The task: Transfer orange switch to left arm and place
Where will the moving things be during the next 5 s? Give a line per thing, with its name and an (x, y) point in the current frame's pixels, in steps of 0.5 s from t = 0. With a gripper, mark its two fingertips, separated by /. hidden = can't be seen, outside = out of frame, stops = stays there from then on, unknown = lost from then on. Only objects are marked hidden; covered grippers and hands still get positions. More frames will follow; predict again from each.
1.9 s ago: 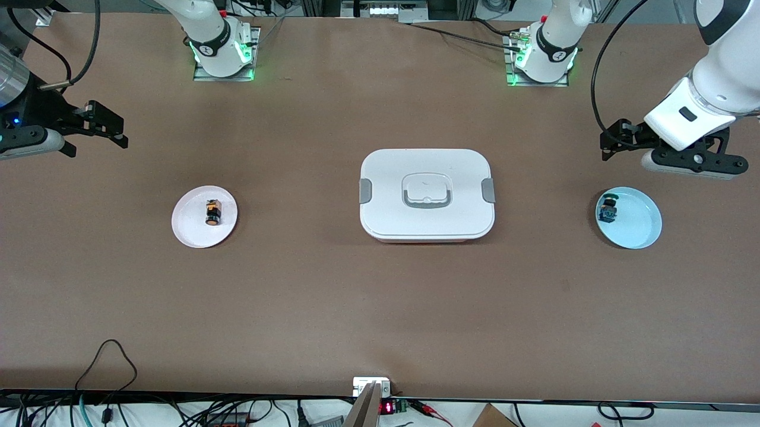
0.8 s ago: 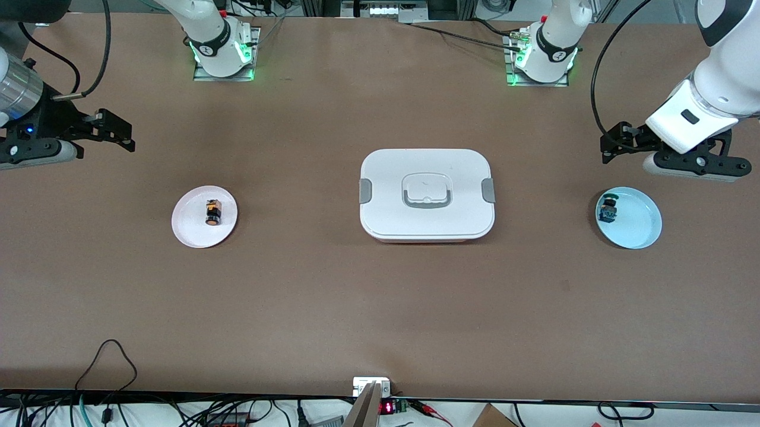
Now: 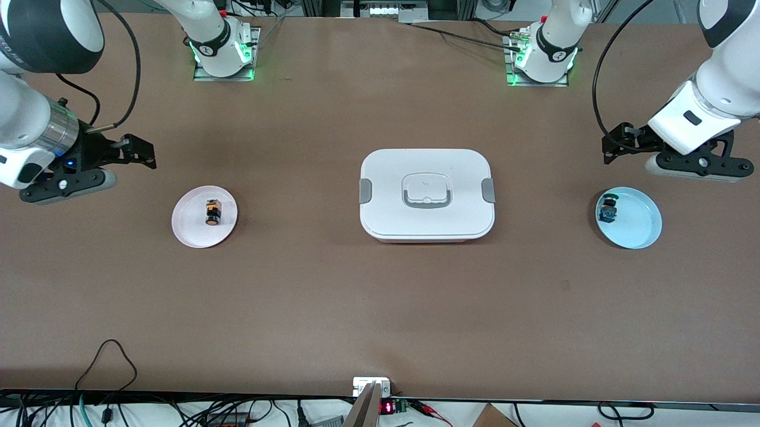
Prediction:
robot's right gripper: (109, 176)/(152, 165) (146, 190)/(178, 163) (172, 210)/(189, 179) (202, 220)/(210, 189) (209, 229)/(212, 200) (210, 230)/(212, 202) (210, 229)/(213, 201) (210, 231)/(211, 203) (209, 232)/(204, 204) (204, 229)/(208, 199) (190, 228)/(214, 206)

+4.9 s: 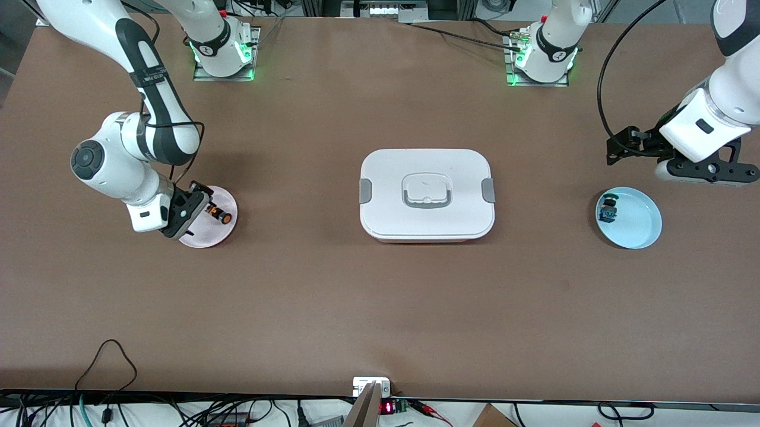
orange and black switch: (218, 215) (218, 215) (218, 215) (218, 215) (218, 215) (217, 215) (218, 215) (219, 216) (221, 216) (225, 215) (249, 211)
robot's right gripper: (191, 232)/(211, 206) (185, 223)/(214, 218) (199, 212)/(225, 220) (208, 207)/(234, 216) (205, 209)/(231, 218) (194, 206)/(218, 219) (200, 207)/(223, 221) (203, 207)/(226, 221) (209, 208)/(226, 218) (213, 216)/(234, 218) (218, 234)/(239, 219)

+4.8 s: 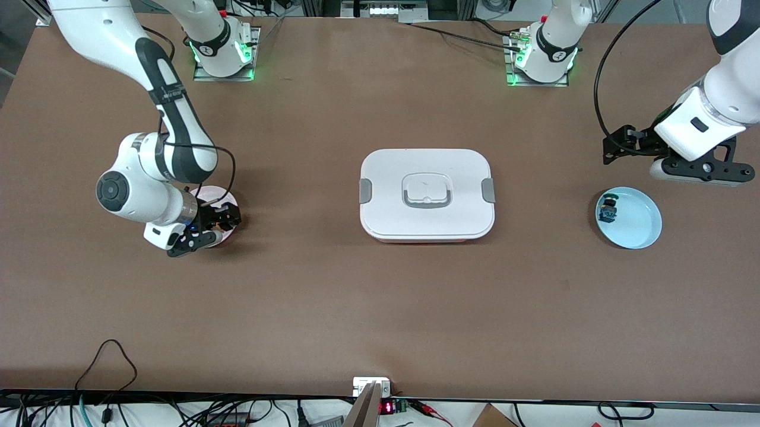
orange and black switch: (230, 215) (279, 206) (327, 197) (387, 175) (428, 158) (450, 150) (453, 153) (452, 152) (455, 152) (484, 154) (552, 167)
robot's left gripper: (606, 160)/(653, 165) (603, 159)/(648, 164) (600, 157)/(644, 162) (569, 135)/(598, 143) (528, 129)/(535, 142) (464, 138)/(474, 153) (452, 147)/(460, 159) (449, 147)/(452, 153) (449, 145)/(452, 152) (475, 143)/(482, 151) (555, 158)/(564, 169)
robot's right gripper: (215, 228)/(237, 219) (240, 237)/(255, 215) (318, 221)/(327, 192) (395, 189)/(402, 155) (435, 173)/(443, 137) (457, 165)/(463, 130) (457, 167)/(464, 132) (457, 169)/(464, 133) (449, 176)/(460, 128) (397, 200)/(407, 146) (317, 192)/(321, 137)

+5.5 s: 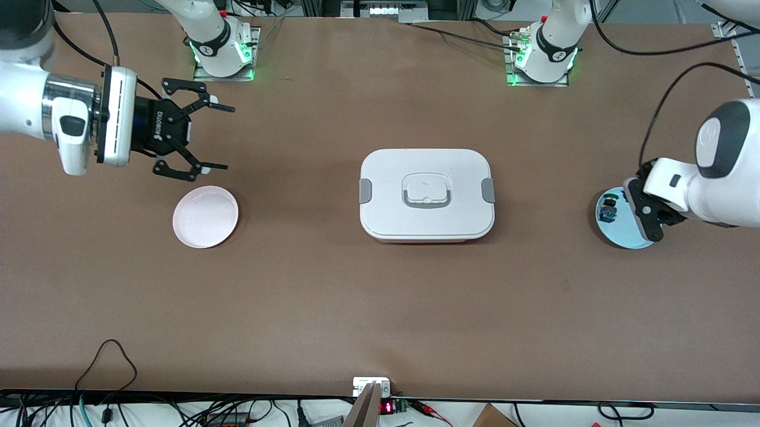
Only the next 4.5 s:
orange and black switch: (633, 193) (649, 226) (642, 220) (641, 213) stops
robot's left gripper: (636, 184)/(641, 197) (652, 221)/(651, 233) (640, 213)/(639, 224) (643, 207)/(642, 218) (647, 199)/(644, 225) (664, 180)/(665, 215) (654, 162)/(670, 198) (626, 152)/(659, 179) (620, 180)/(666, 189) (631, 163)/(677, 162)
robot's right gripper: (227, 166)/(234, 114) (160, 143)/(184, 103) (113, 151)/(148, 119) (93, 154)/(141, 142) (95, 170)/(142, 165) stops

